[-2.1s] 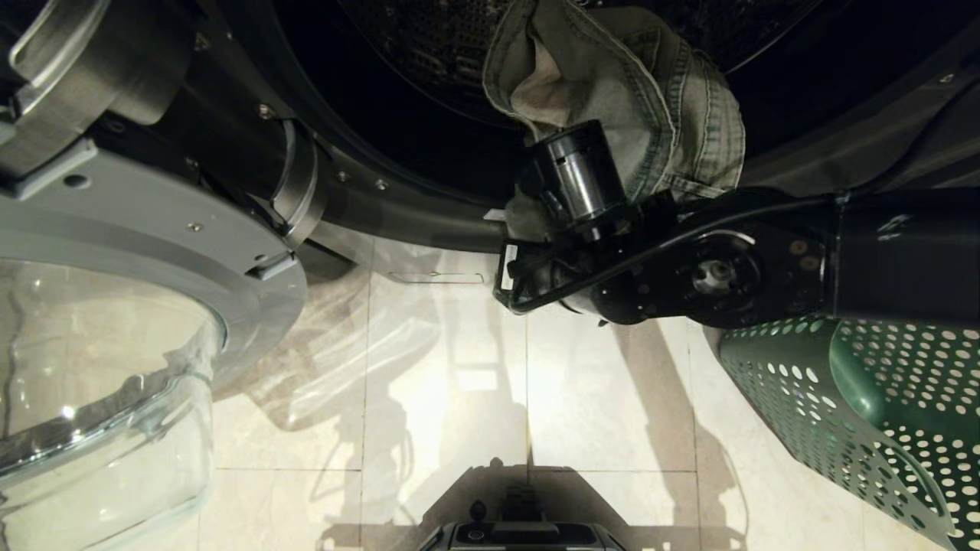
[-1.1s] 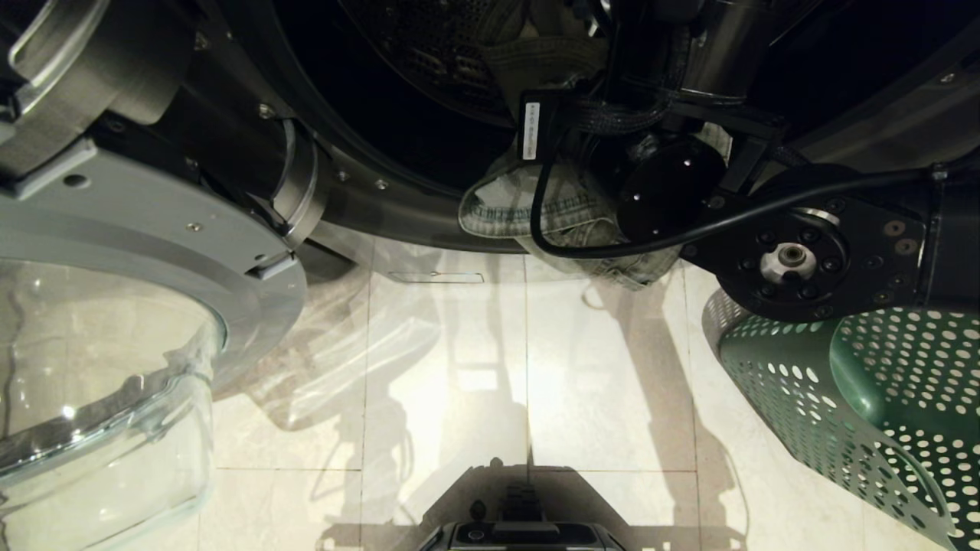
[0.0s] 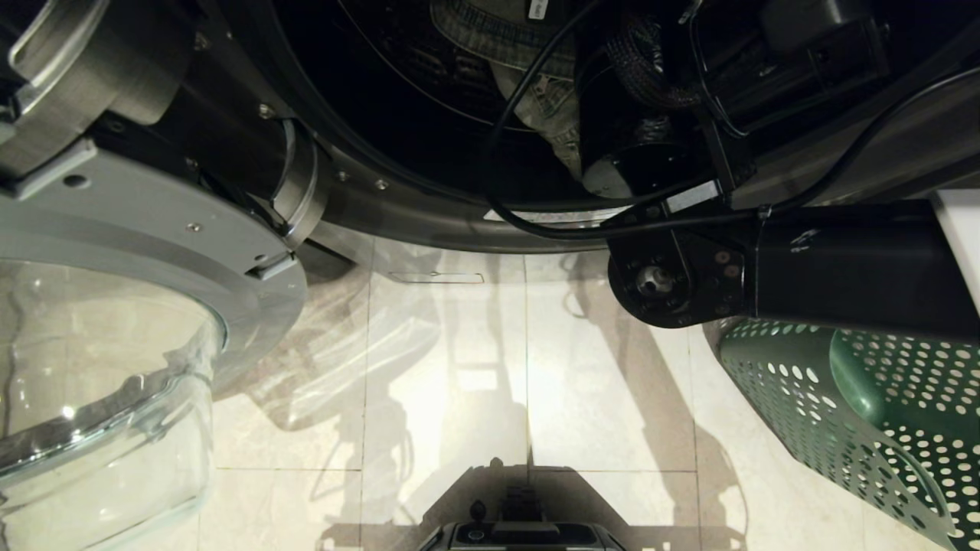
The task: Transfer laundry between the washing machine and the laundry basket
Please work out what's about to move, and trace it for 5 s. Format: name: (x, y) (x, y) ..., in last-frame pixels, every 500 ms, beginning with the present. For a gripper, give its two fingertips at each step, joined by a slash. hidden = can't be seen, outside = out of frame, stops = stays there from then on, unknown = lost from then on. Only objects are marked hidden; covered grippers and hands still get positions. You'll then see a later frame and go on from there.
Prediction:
olive-gray garment: (539, 46) (537, 36) (528, 38) (509, 55) (513, 52) (518, 53) stops
robot's right gripper: outside outside outside outside outside outside (532, 142)/(606, 147) (669, 348)/(672, 347) (884, 455)/(887, 453) outside outside

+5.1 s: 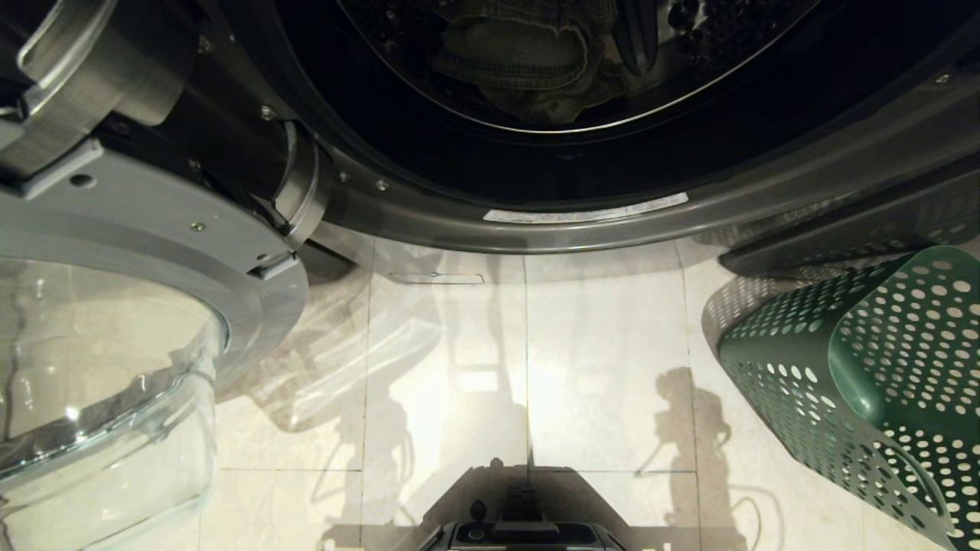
olive-gray garment: (525, 54) (525, 54) (525, 54) (525, 54) (498, 57) (396, 71) (293, 85) (241, 98) (247, 110) (252, 123) (346, 115)
round glass washer door: (113, 360) (113, 360) (113, 360) (113, 360) (106, 372) (77, 417) (49, 463) (35, 490) (37, 496) (39, 502) (60, 473)

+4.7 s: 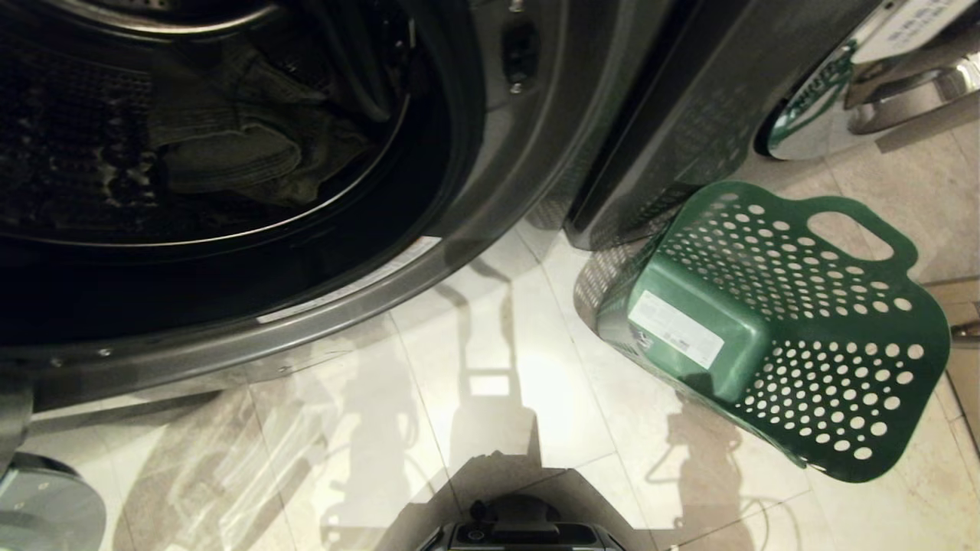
olive-gray garment: (254, 129) (426, 104) (530, 89) (530, 89) (530, 89) (529, 110) (529, 132) (527, 163) (523, 196) (520, 225) (518, 255)
round glass washer door: (40, 505) (78, 446) (101, 410) (101, 410) (101, 410) (110, 400) (119, 390) (131, 378) (140, 373) (150, 374) (159, 382)

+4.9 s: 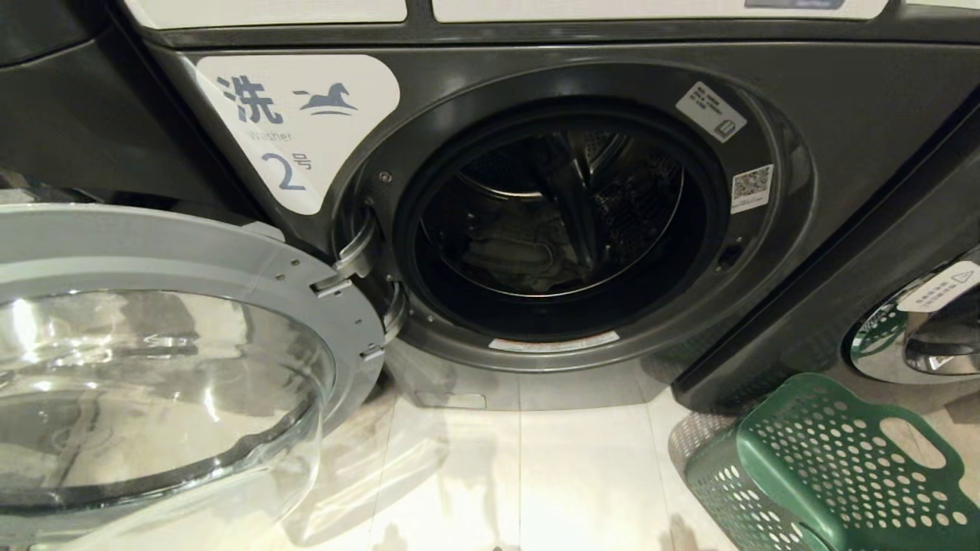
olive-gray garment: (519, 248) (516, 274) (516, 298) (516, 322) (516, 341) (516, 343) (515, 347) (514, 353) (514, 354) (514, 343) (514, 334)
round glass washer door: (156, 380) (168, 390) (182, 397) (197, 404) (208, 411) (208, 413) (208, 415) (208, 416) (208, 416) (229, 397) (246, 379)

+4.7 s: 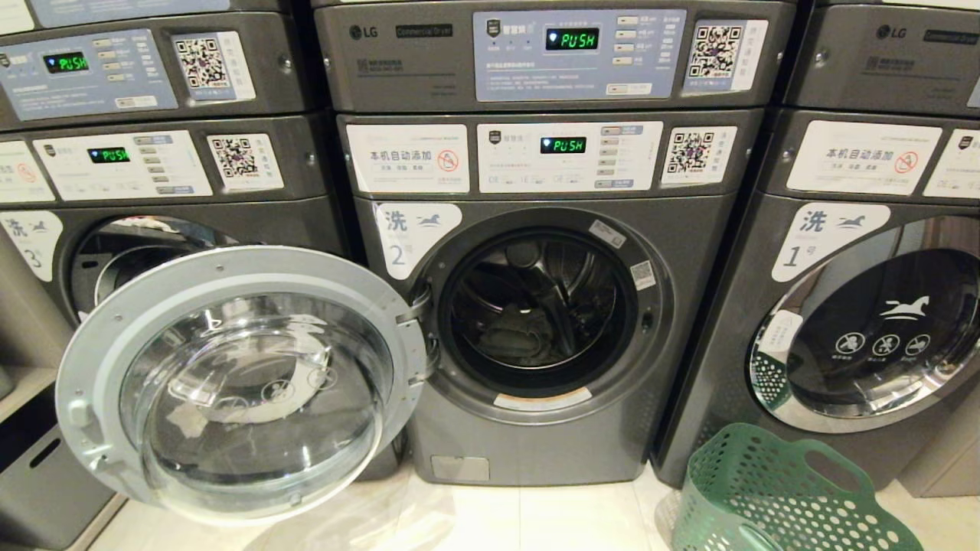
robot's left gripper: outside outside outside outside/(4, 65) (103, 196)/(106, 195) (130, 218)/(133, 217) (158, 216)/(161, 215) (154, 217)/(157, 217) (149, 211)/(152, 210) (150, 216)/(152, 216) (152, 219)/(155, 219)

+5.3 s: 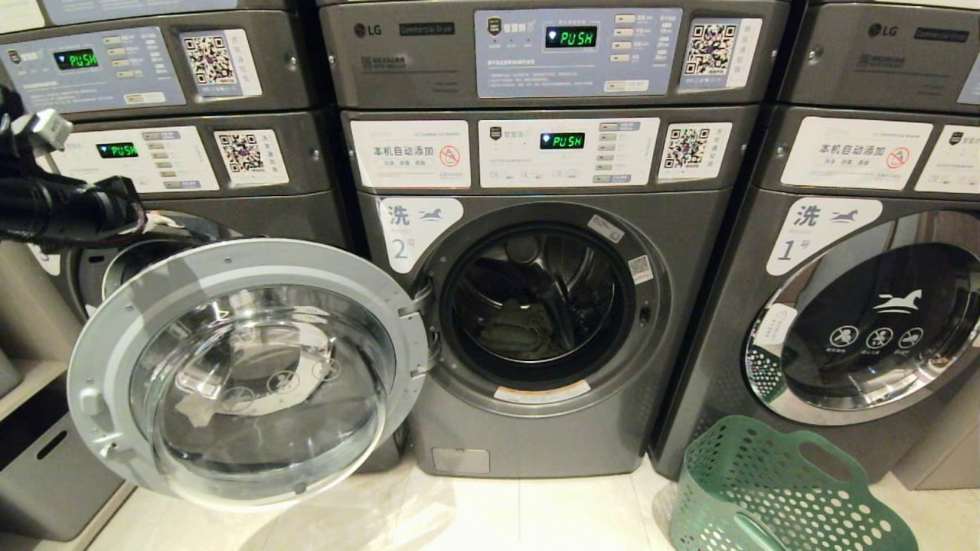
round glass washer door: (248, 372) (248, 372) (248, 372) (251, 367) (248, 373) (247, 374) (244, 382) (290, 405) (445, 404) (534, 351) (542, 311)
robot's left gripper: (152, 227)/(155, 226) (140, 225)/(142, 225) (157, 237)/(159, 236) (174, 259)/(176, 259) (163, 251)/(165, 250) (160, 241)/(163, 240) (183, 251)/(185, 251) (212, 309)/(214, 308) (260, 401)/(262, 401) (33, 300)/(36, 298) outside

